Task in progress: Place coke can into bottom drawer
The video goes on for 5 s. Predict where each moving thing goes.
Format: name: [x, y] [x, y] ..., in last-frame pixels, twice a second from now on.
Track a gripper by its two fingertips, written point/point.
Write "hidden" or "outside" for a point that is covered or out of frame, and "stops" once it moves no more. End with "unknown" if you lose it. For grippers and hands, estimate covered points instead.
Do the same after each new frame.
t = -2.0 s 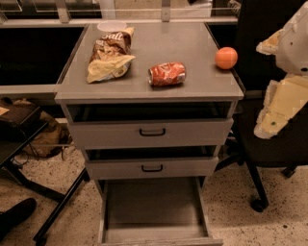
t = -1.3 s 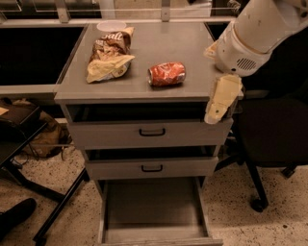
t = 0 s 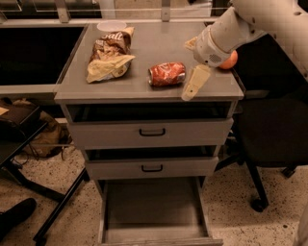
red coke can: [167, 74] [167, 74] [167, 74] [167, 74] [166, 72] [165, 70] [168, 74] [171, 82] [172, 94] [169, 111] [159, 143]
robot gripper with yellow fingers: [185, 98]/[185, 46] [183, 97]/[183, 45] [176, 94]/[175, 46] [171, 91]/[169, 49] [168, 86]/[168, 55] [166, 82]/[167, 58] [170, 87]/[171, 62] [174, 96]/[175, 69] [175, 108]/[176, 79] [171, 127]/[174, 98] [158, 160]/[165, 132]

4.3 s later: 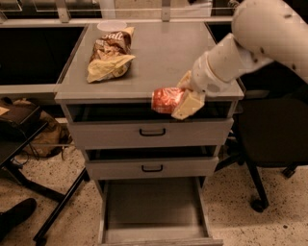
red coke can: [173, 101] [163, 132] [153, 168] [153, 169] [154, 182] [153, 196] [152, 201] [153, 201] [154, 203] [154, 206] [154, 209]
robot gripper with yellow fingers: [176, 116]/[177, 86] [163, 149]/[168, 120] [152, 183]/[159, 158] [152, 184]/[159, 159] [152, 197]/[160, 174] [151, 210]/[159, 190] [150, 215]/[158, 196] [151, 214]/[159, 196] [151, 215]/[160, 198] [151, 218]/[159, 202] [151, 220]/[159, 206]

